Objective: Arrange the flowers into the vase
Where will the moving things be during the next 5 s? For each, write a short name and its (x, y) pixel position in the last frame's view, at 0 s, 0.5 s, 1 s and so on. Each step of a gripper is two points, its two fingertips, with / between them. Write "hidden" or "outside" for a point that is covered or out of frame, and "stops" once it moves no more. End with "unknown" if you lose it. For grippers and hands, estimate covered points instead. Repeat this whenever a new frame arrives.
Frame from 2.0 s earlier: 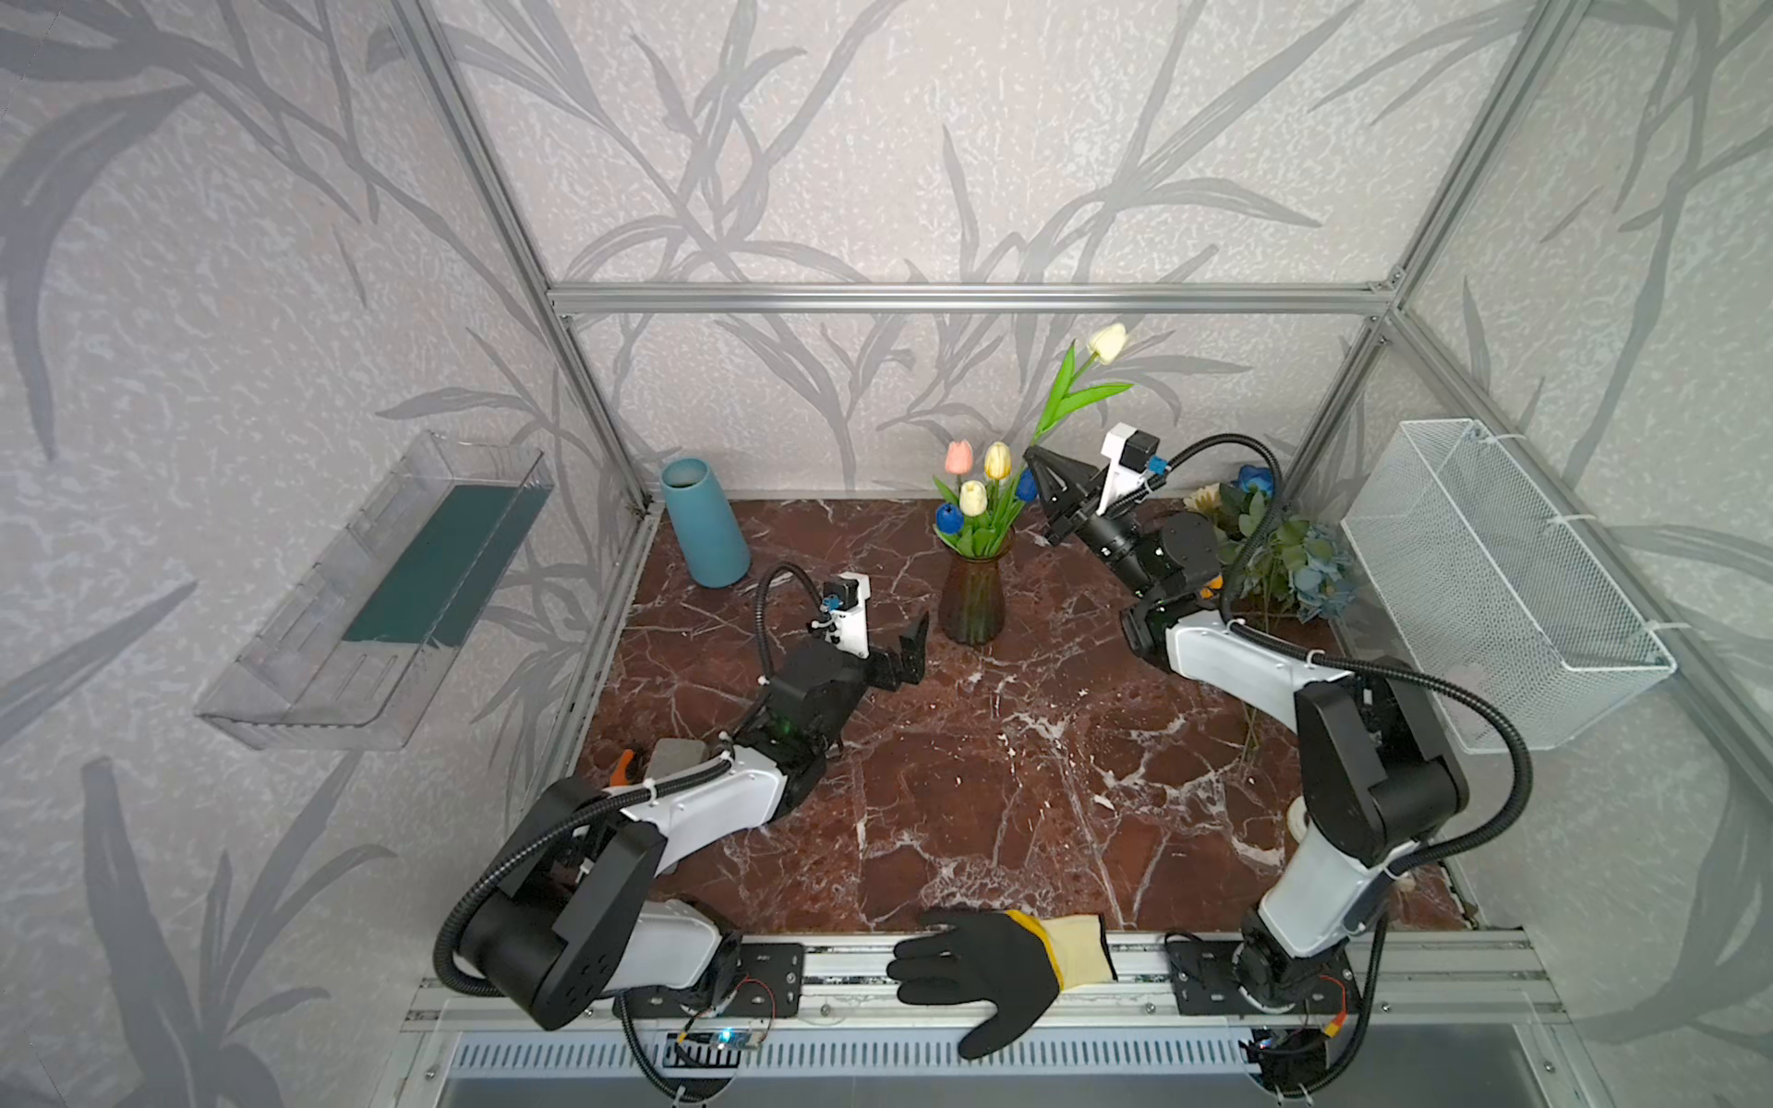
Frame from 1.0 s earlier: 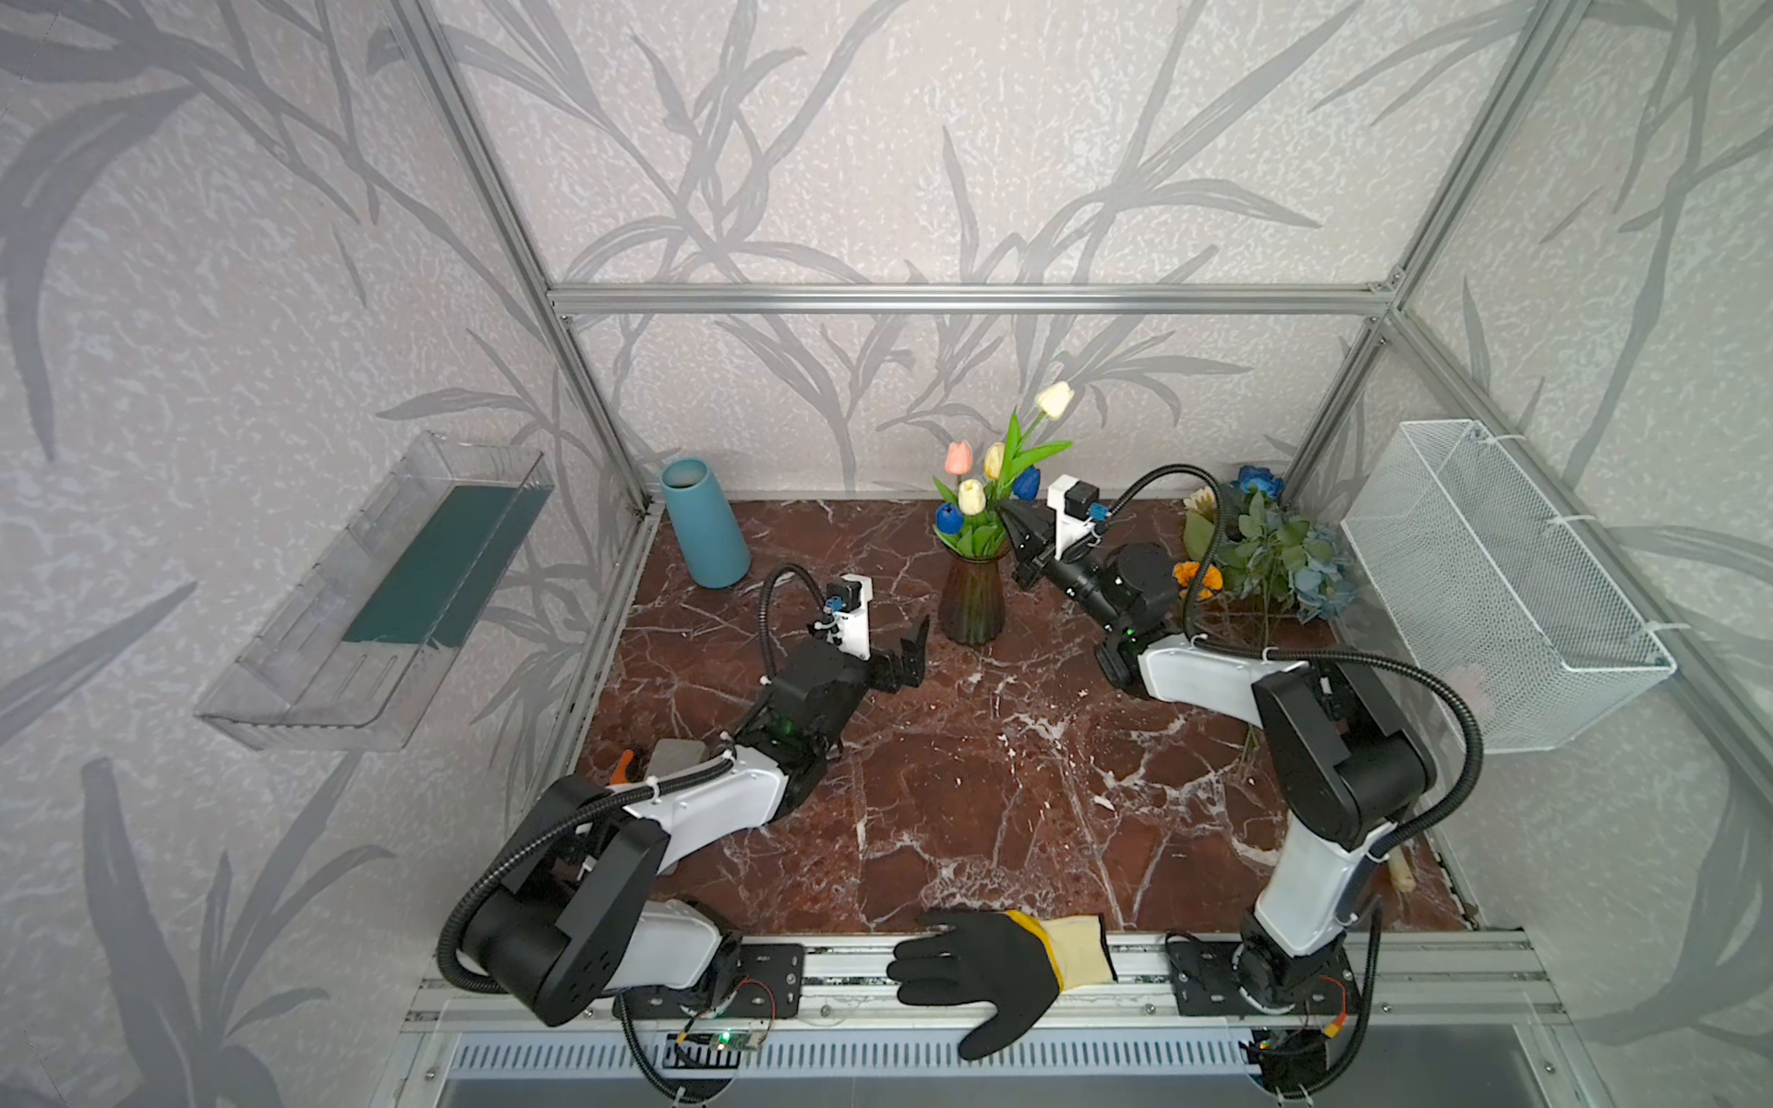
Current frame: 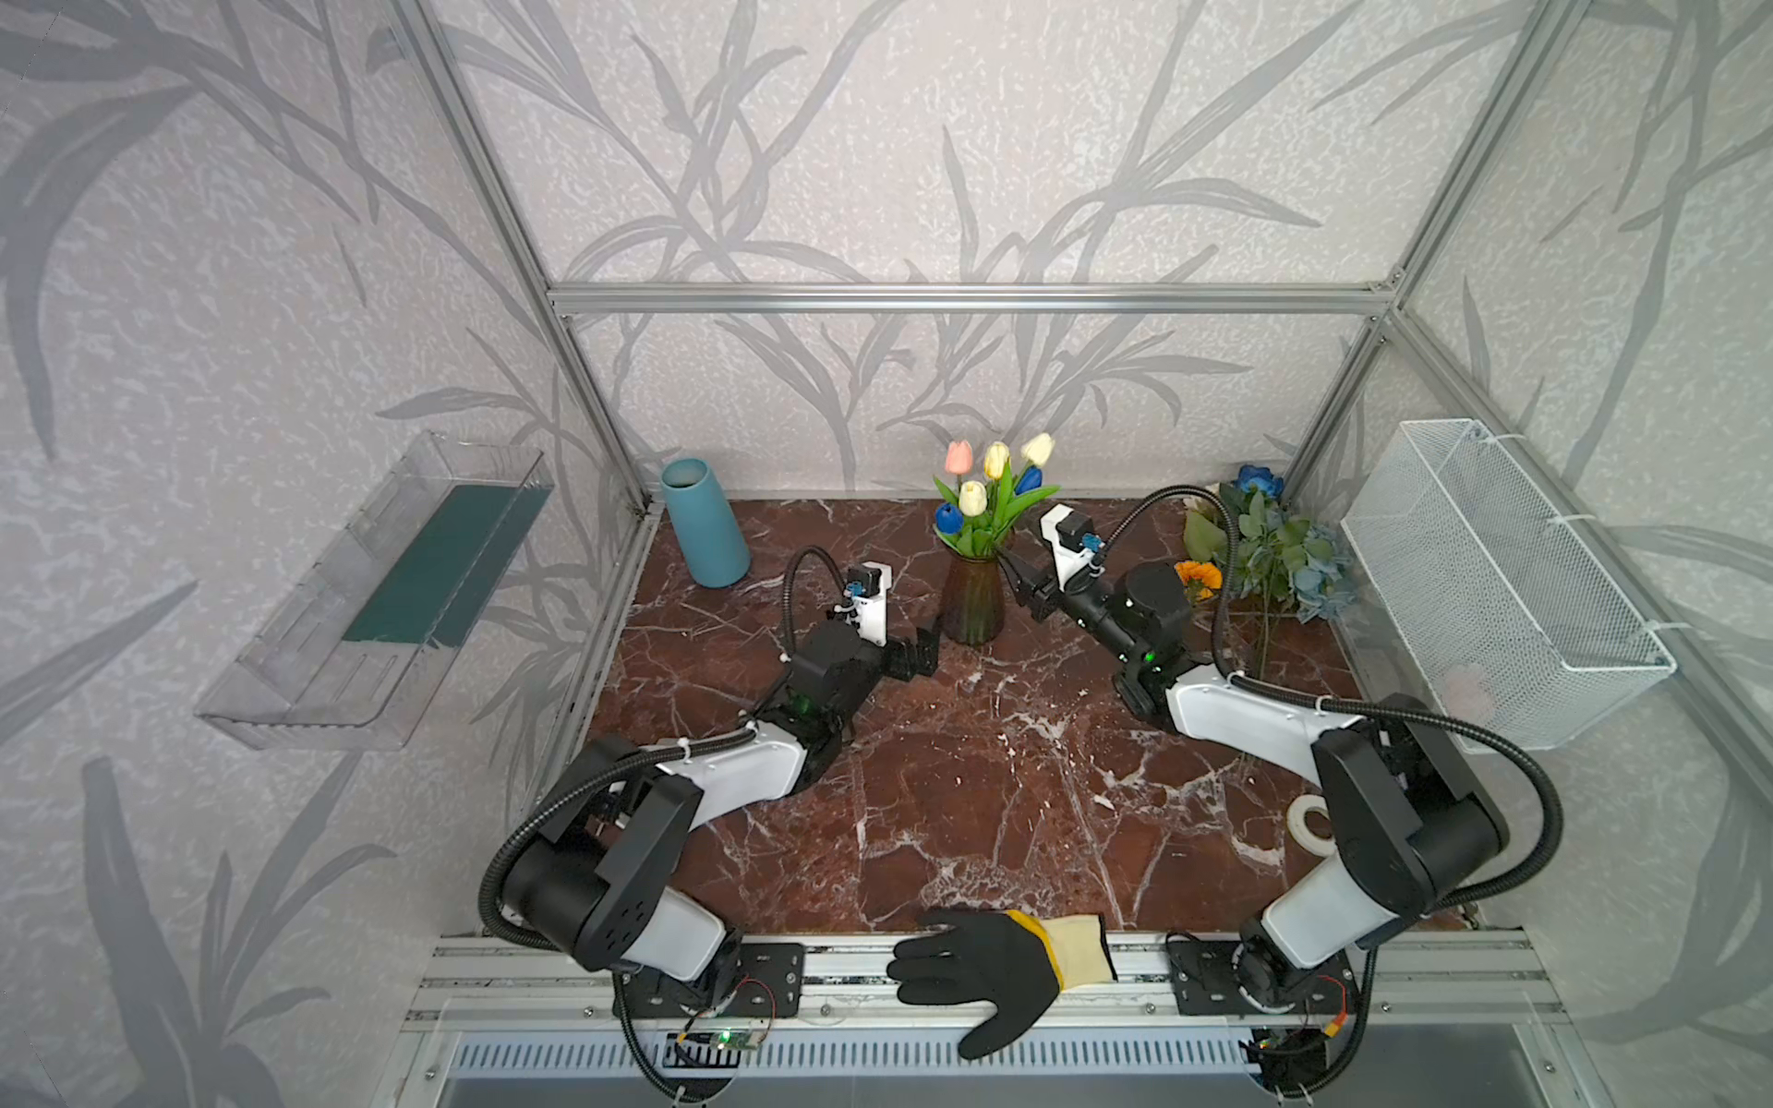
cream tulip: (1003, 521) (1003, 521) (1003, 521) (1003, 518) (997, 512) (997, 480) (971, 443) stops
brown glass vase with tulips: (972, 590) (972, 590) (972, 590) (975, 590) (975, 587) (975, 550) (953, 503) stops
left gripper: (903, 618)/(939, 620) (931, 607)/(975, 618) (942, 587)/(997, 601) (945, 568)/(1008, 573) (947, 565)/(1006, 573) (947, 528)/(1006, 532) (925, 479)/(981, 481) (918, 470)/(980, 473) (908, 477)/(985, 482) (879, 531)/(942, 543) (771, 560)/(832, 564)
right gripper: (1000, 554)/(1036, 543) (1014, 618)/(1064, 598) (1053, 656)/(1105, 620) (1055, 706)/(1119, 662) stops

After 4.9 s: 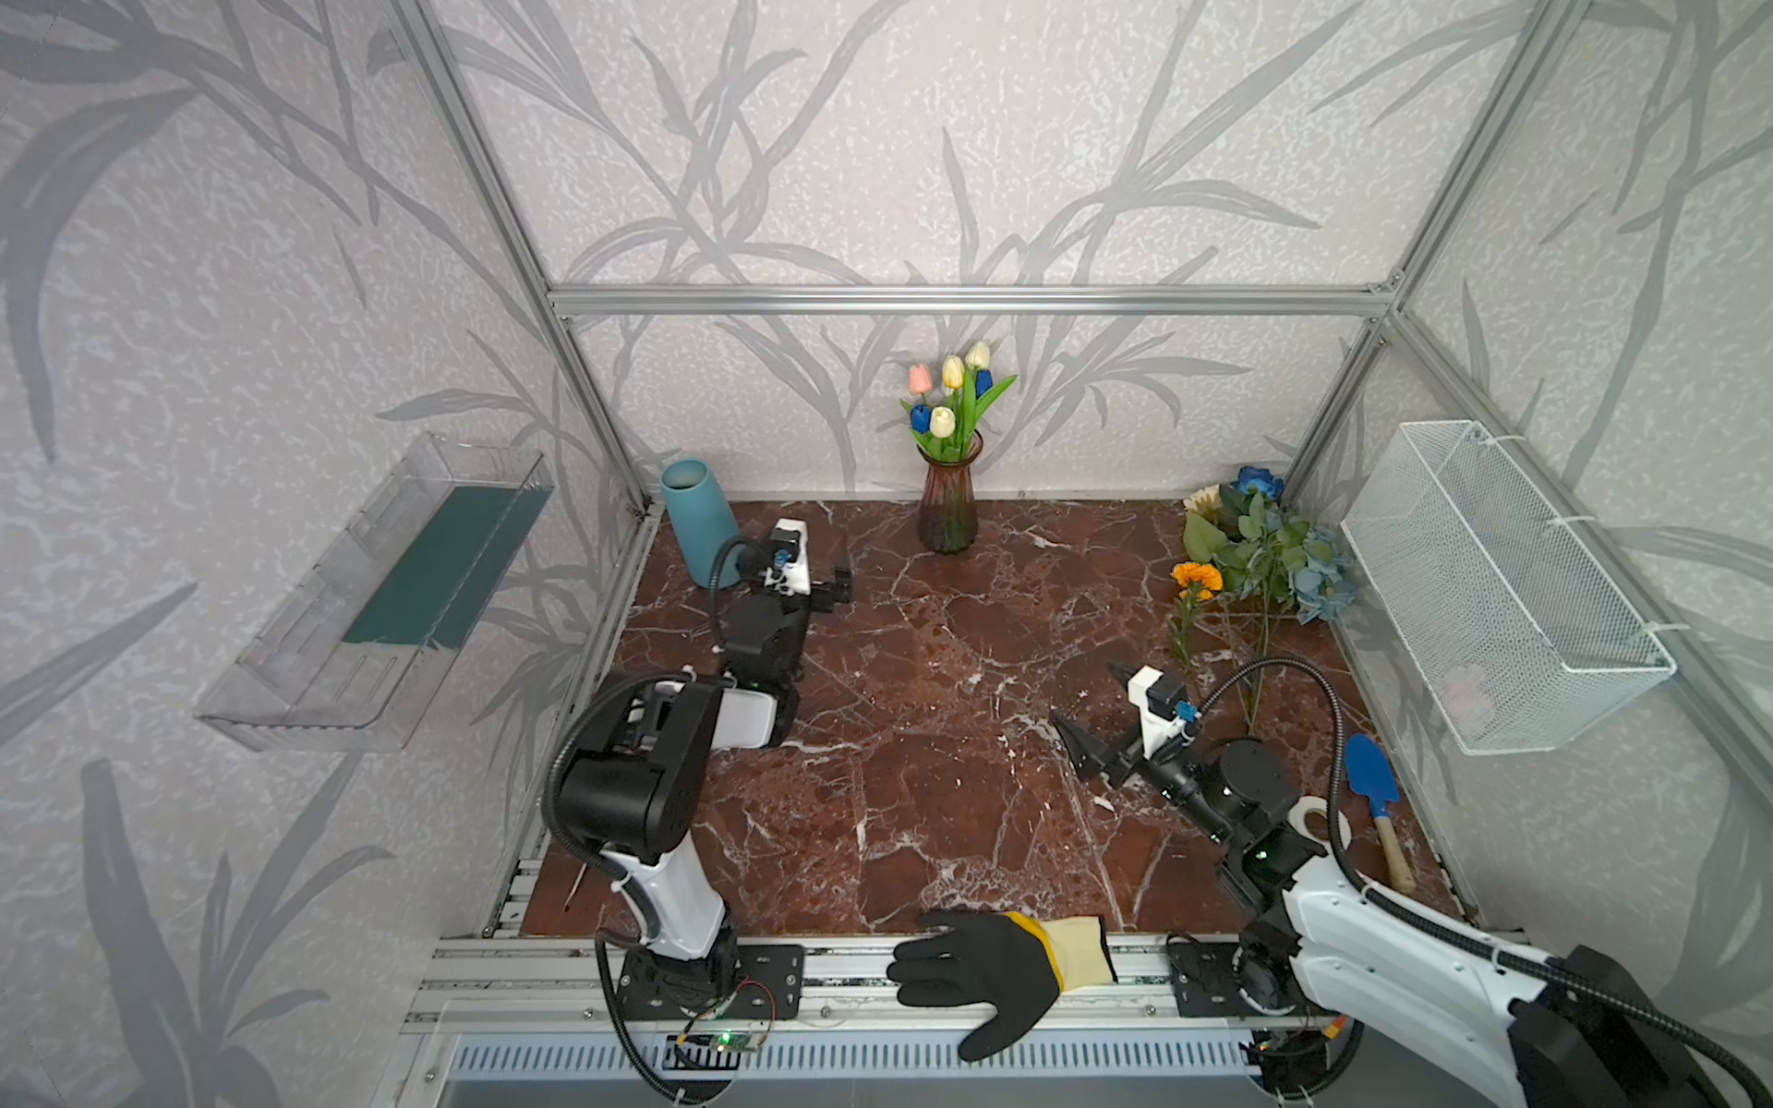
teal ceramic vase: (704, 524) (704, 524) (704, 524) (705, 524) (705, 520) (704, 520) (748, 544) (869, 608) (986, 665) (991, 653) (972, 640)
left gripper: (784, 562)/(845, 568) (720, 550)/(781, 549) (665, 536)/(726, 528) (668, 509)/(726, 497) (670, 495)/(726, 481) (670, 498)/(726, 484) (716, 522)/(772, 511) (842, 580)/(901, 583) (961, 630)/(1025, 649) (966, 620)/(1032, 634) (947, 607)/(1014, 618)
right gripper: (1047, 715)/(1114, 668) (1052, 712)/(1118, 666) (1054, 711)/(1121, 665) (1047, 716)/(1113, 669) (1044, 717)/(1111, 670) (1044, 717)/(1111, 670) (1044, 717)/(1111, 670) (1087, 622)/(1139, 595) (1143, 529)/(1178, 524) (1175, 579)/(1206, 574) (1174, 618)/(1207, 616)

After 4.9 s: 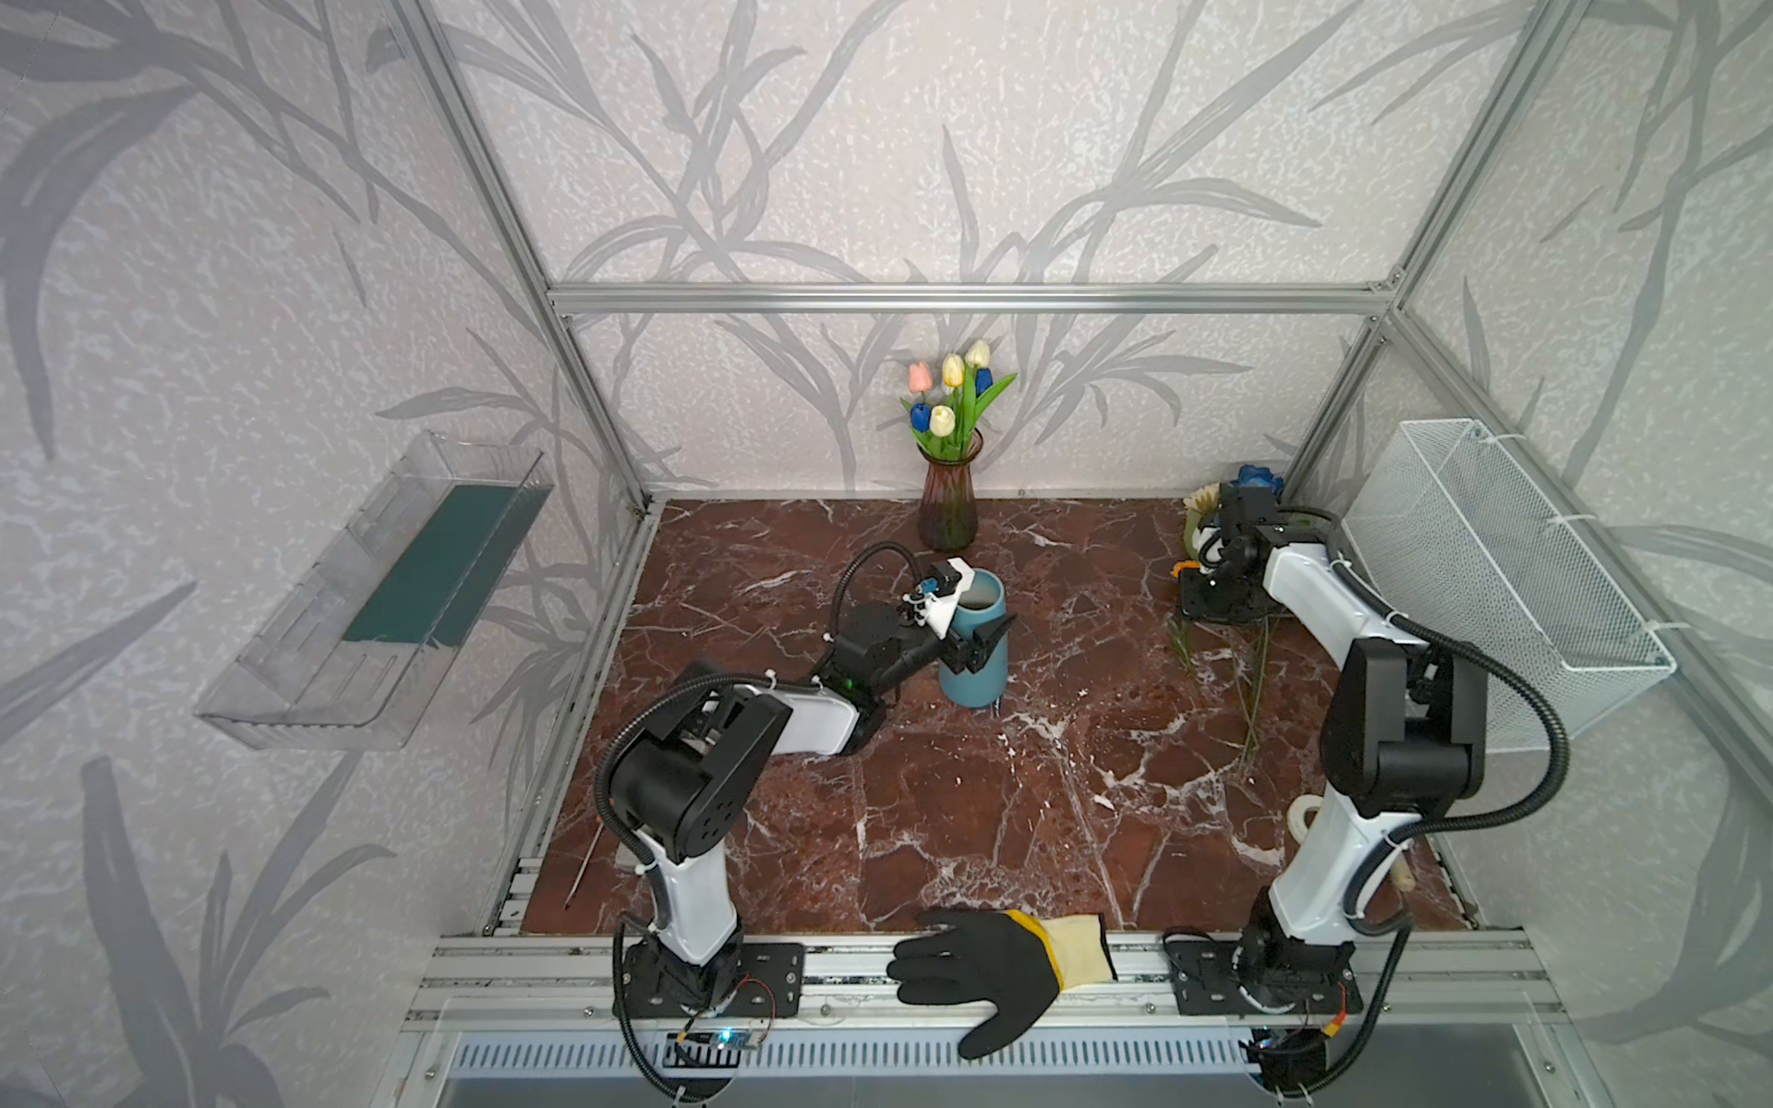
orange flower: (1188, 632) (1188, 632) (1188, 632) (1188, 632) (1185, 619) (1180, 598) (1156, 572) (1104, 514) (1063, 439) (1055, 398) (1053, 381)
left gripper: (947, 607)/(1014, 618) (947, 607)/(1014, 618) (943, 596)/(1015, 606) (938, 586)/(1016, 595) (915, 605)/(990, 612) (879, 644)/(946, 648) (849, 686)/(911, 690) (839, 704)/(898, 709) stops
right gripper: (1175, 612)/(1208, 609) (1172, 643)/(1202, 643) (1174, 646)/(1197, 646) (1177, 650)/(1191, 650) (1173, 636)/(1183, 636) (1166, 611)/(1175, 611) (1140, 591)/(1149, 591) (1083, 547)/(1091, 551) (1023, 479)/(1031, 485) (1002, 450)/(1010, 455) (993, 440)/(1002, 445)

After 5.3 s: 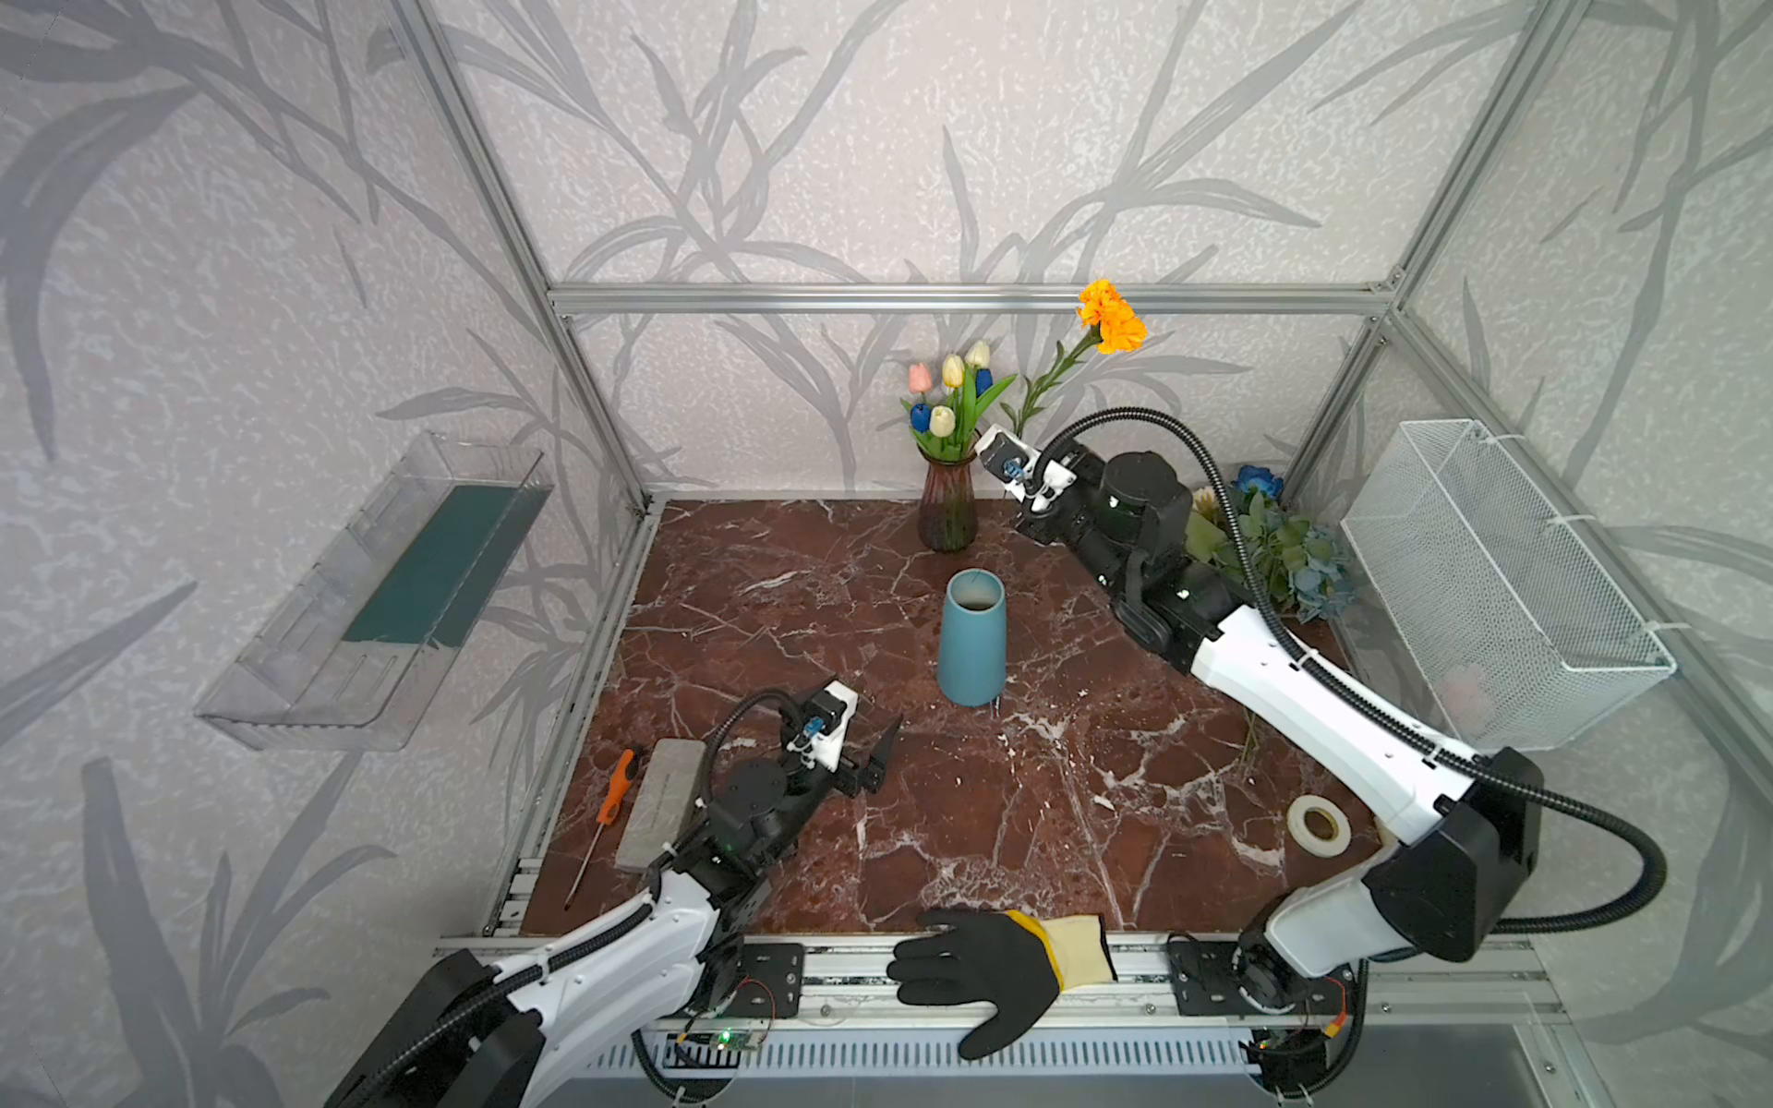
orange flower: (1050, 382) (1000, 474) (988, 513) (986, 548) (978, 537) stops
cream sunflower: (1219, 568) (1219, 568) (1219, 568) (1219, 568) (1219, 568) (1219, 568) (1219, 568) (1219, 568) (1217, 567) (1208, 565) (1166, 527)
left gripper: (845, 709)/(903, 715) (845, 709)/(903, 715) (845, 707)/(903, 713) (845, 706)/(903, 712) (845, 706)/(903, 712) (845, 706)/(903, 712) (881, 710)/(931, 731) (898, 712)/(945, 740) stops
right gripper: (992, 443)/(1000, 449) (967, 532)/(975, 537) (959, 565)/(967, 573) (947, 584)/(972, 573) (945, 593)/(975, 576) (1022, 565)/(1042, 537) (1145, 592)/(1172, 581) (1206, 610)/(1234, 607) (1211, 611)/(1231, 609) (1200, 607)/(1211, 607) (1164, 587)/(1175, 587)

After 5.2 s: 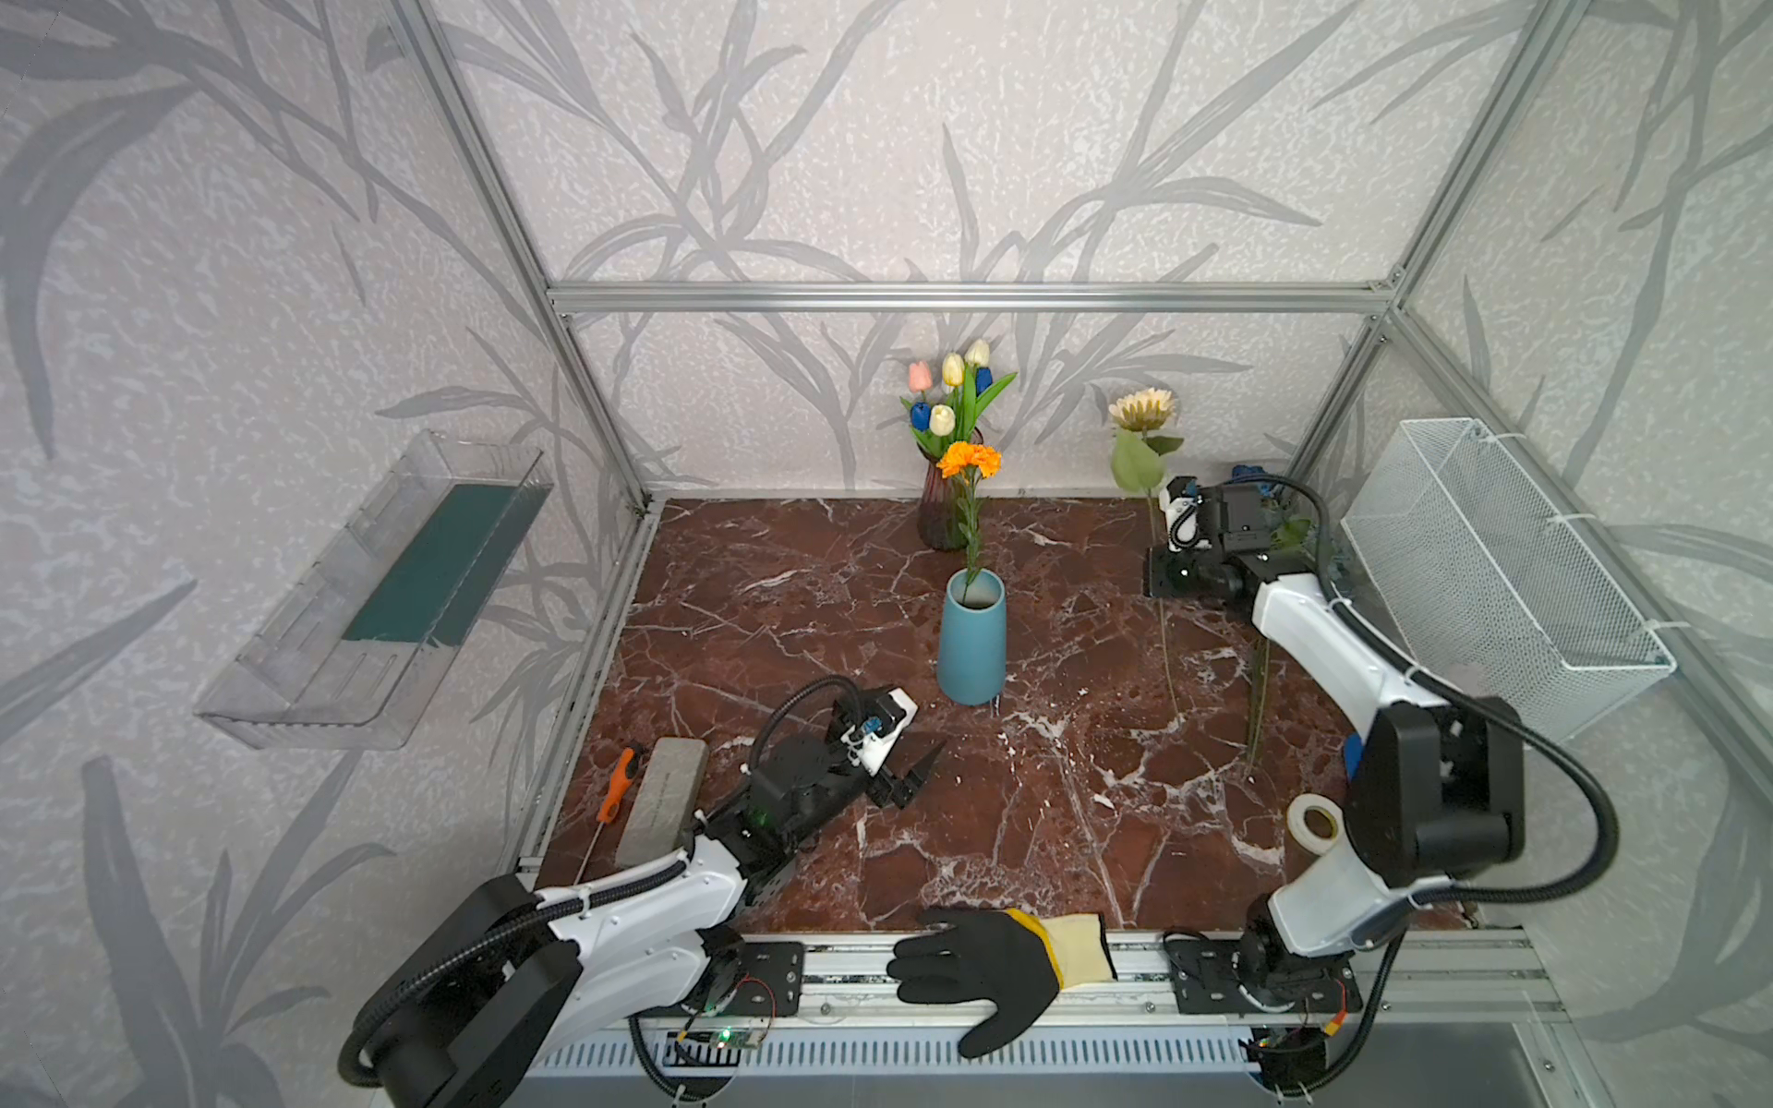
cream sunflower: (1150, 512) (1146, 393) (1099, 340) (1037, 384) (996, 452) (978, 488) (965, 505) stops
right gripper: (1150, 579)/(1161, 579) (1113, 485)/(1124, 489) (1046, 437)/(1057, 443) (1002, 468)/(1012, 474) (982, 530)/(990, 535) (977, 551)/(989, 552) (982, 557)/(1006, 548) (1037, 545)/(1073, 534) (1149, 542)/(1185, 538) (1234, 631)/(1267, 631) (1239, 647)/(1263, 647)

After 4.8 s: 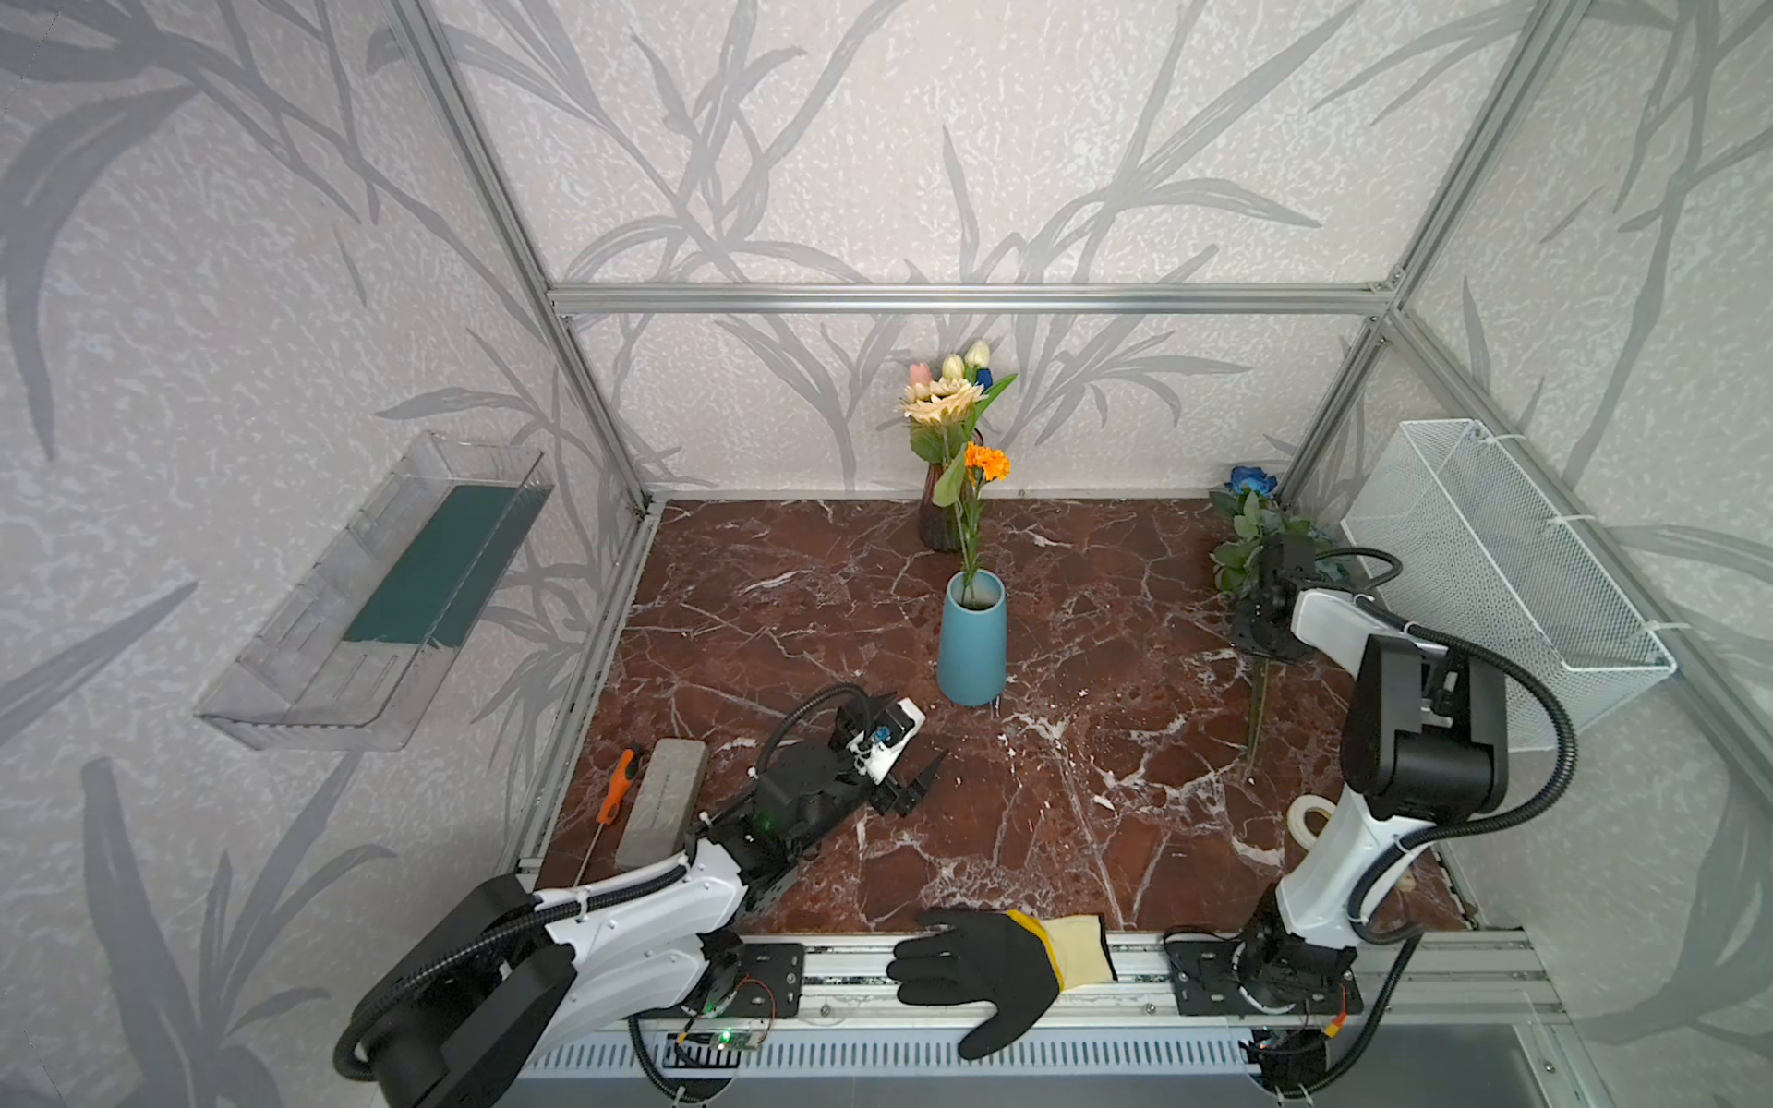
blue rose with leaves: (1260, 587) (1254, 584) (1245, 584) (1236, 583) (1227, 581) (1213, 580) (1199, 579) (1181, 578) (1179, 577) (1183, 565) (1175, 560)
pale blue flower: (1313, 598) (1307, 592) (1299, 588) (1290, 584) (1279, 580) (1260, 571) (1240, 563) (1213, 558) (1210, 556) (1213, 546) (1205, 540)
right gripper: (1238, 648)/(1269, 648) (1240, 645)/(1254, 645) (1228, 641)/(1242, 641) (1215, 632)/(1229, 634) (1205, 627)/(1219, 629) (1204, 631)/(1218, 633) (1203, 635)/(1217, 636) (1194, 634)/(1208, 634) stops

